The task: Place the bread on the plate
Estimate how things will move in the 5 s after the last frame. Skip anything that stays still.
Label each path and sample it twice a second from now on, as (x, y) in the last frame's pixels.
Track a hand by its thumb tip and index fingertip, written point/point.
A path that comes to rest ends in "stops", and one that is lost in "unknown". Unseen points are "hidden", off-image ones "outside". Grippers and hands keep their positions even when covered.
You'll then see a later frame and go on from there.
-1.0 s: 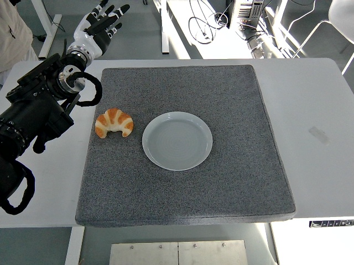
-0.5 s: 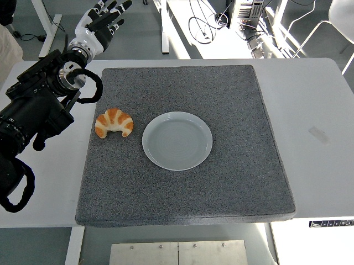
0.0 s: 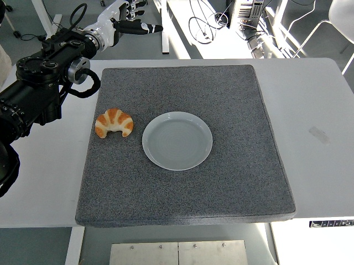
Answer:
croissant bread: (114, 122) (114, 122) (114, 122) (114, 122) (114, 122) (114, 122) (114, 122) (114, 122) (117, 118) (121, 100) (129, 75)
white and black robot hand: (163, 28)/(143, 0) (173, 37)/(161, 0) (185, 82)/(192, 41) (160, 100)/(173, 56) (125, 116)/(145, 76) (101, 129)/(124, 93) (101, 137)/(123, 101) (108, 137)/(128, 107) (115, 129)/(130, 107) (120, 110)/(132, 92) (128, 85)/(141, 66)

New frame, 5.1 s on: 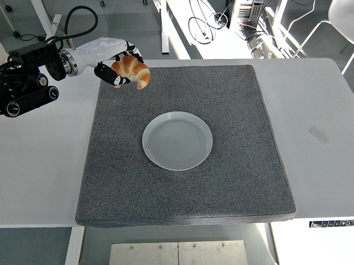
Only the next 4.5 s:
croissant bread: (131, 71) (170, 92) (194, 112) (188, 126) (186, 131) stops
white and black robot hand: (129, 81)/(143, 62) (168, 101)/(184, 84) (191, 120)/(208, 105) (185, 134)/(202, 119) (183, 138)/(201, 124) (188, 130)/(210, 104) (197, 91)/(212, 46) (187, 38)/(175, 0) (171, 25)/(151, 4) (159, 26)/(141, 13)

